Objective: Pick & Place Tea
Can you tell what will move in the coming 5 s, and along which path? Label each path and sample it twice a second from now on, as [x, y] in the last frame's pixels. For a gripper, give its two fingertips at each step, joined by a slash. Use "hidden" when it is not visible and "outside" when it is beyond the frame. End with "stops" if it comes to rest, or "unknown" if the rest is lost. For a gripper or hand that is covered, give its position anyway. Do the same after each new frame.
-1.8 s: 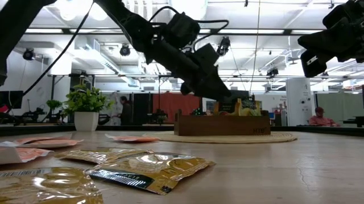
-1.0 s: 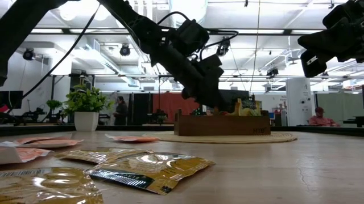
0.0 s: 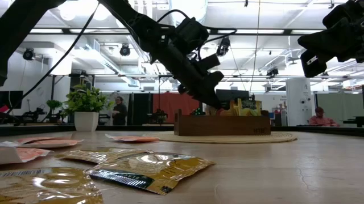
robot's left gripper: [219, 105]/[219, 105] [218, 101]/[219, 101] [217, 100]/[218, 100] [216, 96]/[217, 96] [210, 79]/[212, 79] [186, 80]/[193, 78] [156, 73]/[146, 68] [119, 71]/[87, 62] [132, 70]/[102, 46] [143, 103]/[83, 92] [145, 120]/[81, 130]

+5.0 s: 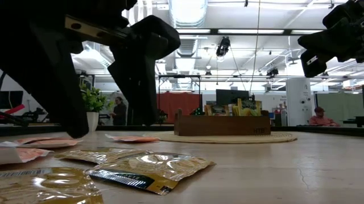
yellow tea packet: [151, 170] [151, 170] [157, 173] [162, 173] [167, 171] [149, 168] [137, 167] [138, 168] [138, 168] [138, 168] [152, 164]
yellow tea packet: [104, 155] [104, 155] [105, 156] [106, 156] [107, 157] [107, 155] [106, 154] [106, 154] [107, 154] [107, 154] [111, 153]
yellow tea packet: [45, 188] [45, 188] [44, 188] [68, 185] [77, 182] [66, 180] [55, 179] stops
robot's left gripper: [145, 120]/[81, 130] [152, 132]/[85, 149] [156, 161]/[82, 192] [152, 165]/[119, 181] [135, 177]/[134, 177] [112, 166]/[112, 166] [116, 139]/[116, 139] [136, 106]/[96, 107] [149, 117]/[97, 126] [137, 141]/[82, 149] [170, 140]/[135, 152]

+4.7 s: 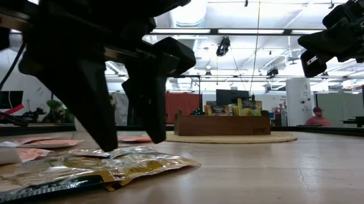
yellow tea packet: [138, 168] [162, 162] [185, 157] [202, 154] [202, 154] [203, 153] [202, 153] [198, 154] [196, 154] stops
yellow tea packet: [107, 154] [114, 153] [121, 152] [134, 150] [134, 150] [134, 150] [134, 150] [134, 150] [131, 150] [131, 150] [125, 151]
robot's left gripper: [152, 138]/[108, 145] [180, 141]/[152, 157] [211, 138]/[191, 156] [213, 117]/[202, 131] [187, 117]/[161, 120] [200, 141]/[180, 151] [203, 144]/[188, 154] [198, 143]/[181, 152] [198, 135]/[179, 141] [197, 150]/[178, 161] [190, 159]/[179, 165]

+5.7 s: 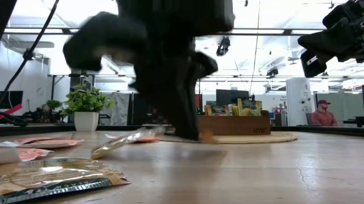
yellow tea packet: [185, 135] [195, 81] [217, 45] [218, 47] [216, 49] [220, 67] [224, 84] [222, 90] [219, 99] [220, 101] [220, 104]
yellow tea packet: [126, 142] [109, 152] stops
robot's left gripper: [187, 137]/[187, 137] [185, 75]/[185, 75] [214, 39]/[214, 39] [217, 39]/[217, 39] [210, 31]/[210, 31] [218, 53]/[218, 53] [223, 70]/[223, 70] [221, 77]/[221, 77] [218, 87]/[218, 87] [219, 87]/[219, 87] [220, 90]/[220, 90]

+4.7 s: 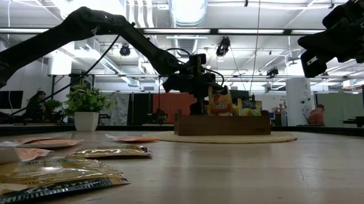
yellow tea packet: [220, 101] [221, 105] [222, 110] [220, 114] [219, 117] stops
robot's left gripper: [219, 87]/[219, 87] [220, 93]/[220, 93] [222, 97]/[222, 96] [222, 99]/[222, 94] [226, 78]/[226, 73] [231, 33]/[230, 27] [206, 37]/[206, 32] [164, 30]/[162, 22] [157, 41]/[149, 14] [133, 46]/[103, 27] [149, 89]/[111, 91]

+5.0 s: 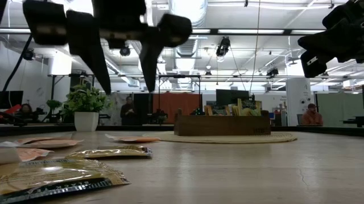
yellow tea packet: [109, 152] [109, 152] [105, 152] [100, 152] [96, 151] [101, 151] [102, 143] [153, 83] [204, 23] [208, 32] [205, 63]
robot's left gripper: [149, 89]/[111, 91] [164, 102]/[124, 107] [160, 147]/[121, 151] [152, 134]/[116, 137] [143, 137]/[106, 140] [133, 148]/[109, 150] [127, 134]/[127, 134] [168, 39]/[168, 39] [205, 23]/[205, 23] [207, 30]/[207, 30] [203, 60]/[203, 60]

